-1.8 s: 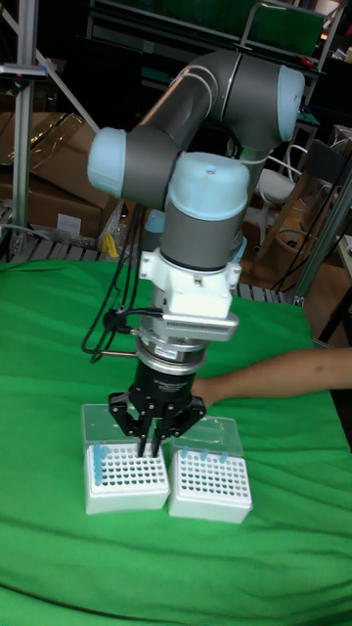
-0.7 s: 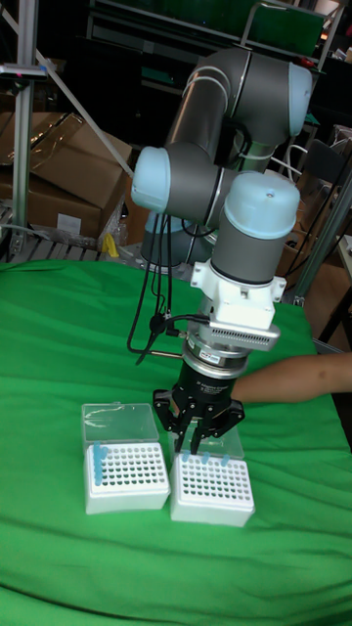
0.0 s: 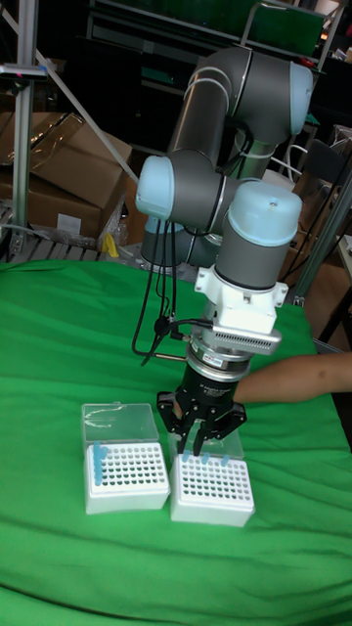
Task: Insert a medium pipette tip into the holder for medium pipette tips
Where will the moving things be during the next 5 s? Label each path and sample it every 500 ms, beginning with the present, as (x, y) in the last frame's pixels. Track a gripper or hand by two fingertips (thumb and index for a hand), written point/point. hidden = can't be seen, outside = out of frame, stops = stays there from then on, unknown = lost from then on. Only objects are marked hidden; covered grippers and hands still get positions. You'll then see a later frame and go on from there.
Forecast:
blue pipette tip: (185, 459) (185, 459) (185, 459) (184, 456) (182, 452) (177, 445) (172, 439) (154, 440) (127, 447) (116, 450) (112, 449)
black two-finger gripper: (180, 453)/(196, 455) (181, 457)/(194, 459) (181, 461)/(191, 463) (181, 456)/(190, 457) (179, 450)/(188, 452) (175, 442)/(185, 444) (172, 434)/(181, 436) (153, 435)/(163, 436) (125, 441)/(136, 442) (115, 443)/(125, 444) (111, 442)/(121, 443)
human hand: (184, 421)/(172, 418) (184, 421)/(171, 418) (184, 421)/(170, 418) (183, 421)/(169, 418) (182, 421)/(168, 419) (180, 421)/(166, 420) (179, 421)/(164, 422) stops

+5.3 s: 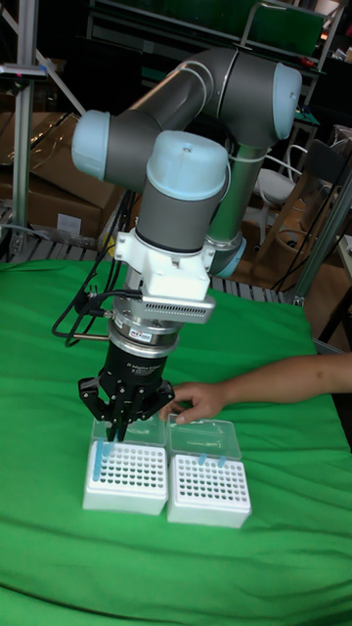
blue pipette tip: (112, 447) (111, 448) (111, 450) (109, 454) (108, 458) stops
black two-finger gripper: (111, 441)/(120, 441) (110, 442)/(120, 442) (111, 443)/(122, 443) (115, 445)/(127, 445) (118, 447)/(131, 446) (136, 447)/(150, 447) (174, 446)/(190, 448) (185, 449)/(201, 451) (190, 453)/(206, 456) (195, 458)/(210, 460) (197, 459)/(211, 461)

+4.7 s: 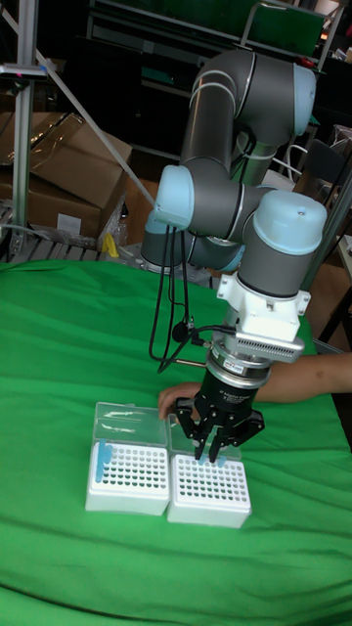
blue pipette tip: (202, 462) (201, 460) (200, 459) (196, 455) (187, 449) (179, 442) (155, 446) (131, 450) (122, 450) (115, 449) (108, 448)
black two-finger gripper: (197, 459)/(212, 462) (197, 458)/(210, 461) (197, 457)/(207, 459) (195, 453)/(204, 455) (187, 445)/(197, 447) (180, 437)/(190, 439) (156, 440)/(166, 442) (132, 444)/(142, 444) (123, 444)/(133, 444) (115, 443)/(125, 443) (108, 442)/(118, 442)

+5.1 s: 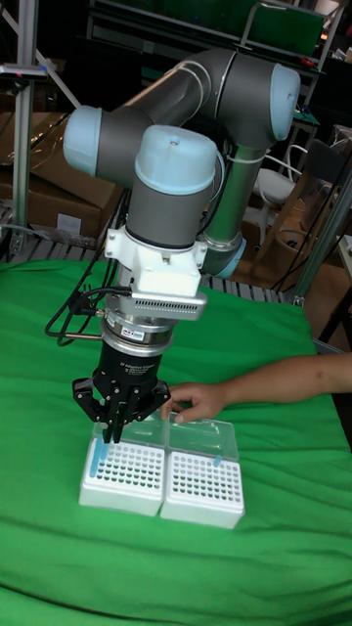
blue pipette tip: (106, 448) (106, 452) (105, 455) (105, 458) (104, 460) stops
black two-finger gripper: (107, 442)/(117, 442) (107, 445)/(118, 444) (107, 447)/(120, 447) (113, 449)/(127, 449) (143, 450)/(157, 451) (173, 451)/(187, 452) (197, 452)/(211, 454) (204, 456)/(219, 458) (211, 460)/(226, 463) (215, 463)/(229, 466) (214, 465)/(224, 468)

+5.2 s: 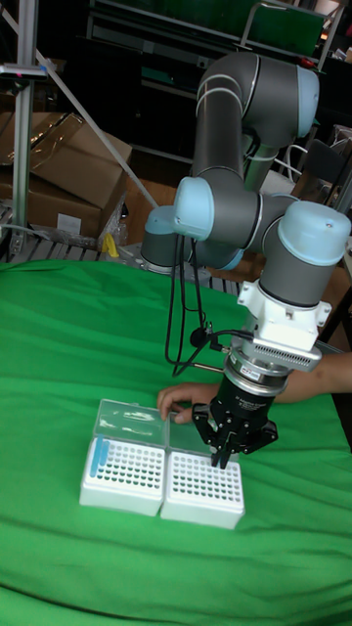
white pipette tip box with clear lid: (126, 459) (123, 457) (120, 455) (121, 455) (124, 456) (128, 456) (134, 456) (127, 463) (129, 464) (132, 463) (132, 464)
white pipette tip box with clear lid: (202, 473) (200, 472) (197, 472) (198, 472) (200, 474) (204, 475) (209, 476) (208, 478) stops
blue pipette tip: (104, 457) (101, 454) (97, 451) (98, 449) (100, 448) (104, 446) (111, 445) (103, 454) (104, 455) (107, 455) (108, 455)
blue pipette tip: (103, 462) (99, 459) (96, 456) (96, 454) (98, 453) (102, 451) (109, 450) (101, 459) (103, 460) (106, 460) (106, 460)
blue pipette tip: (217, 463) (216, 458) (215, 453) (192, 452) (155, 453) (126, 454) (108, 457) (105, 453) (107, 452) (108, 454) (108, 457)
black two-finger gripper: (214, 466)/(223, 468) (215, 458)/(224, 460) (215, 450)/(225, 452) (194, 448)/(204, 450) (158, 448)/(168, 449) (129, 448)/(139, 448) (110, 450)/(120, 450) (107, 446)/(118, 446) (108, 445)/(119, 445) (109, 447)/(119, 447) (109, 450)/(120, 450)
human hand: (176, 420)/(164, 420) (176, 419)/(163, 419) (175, 419)/(163, 419) (177, 419)/(165, 419) (179, 420)/(168, 419) (183, 421)/(173, 420) (188, 422)/(181, 422) (184, 425)/(174, 429) (184, 426)/(175, 428) stops

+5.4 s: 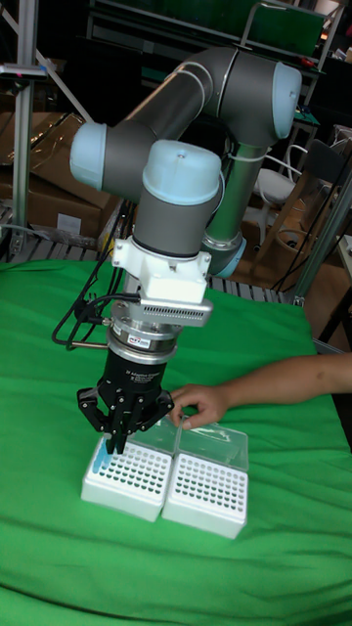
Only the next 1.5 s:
blue pipette tip: (108, 459) (105, 464) stops
black two-finger gripper: (109, 453)/(120, 453) (105, 454)/(122, 453) (106, 445)/(121, 444) (111, 429)/(118, 430)
human hand: (184, 426)/(177, 426) (184, 426)/(177, 426) (196, 419)/(188, 419) (216, 406)/(206, 408)

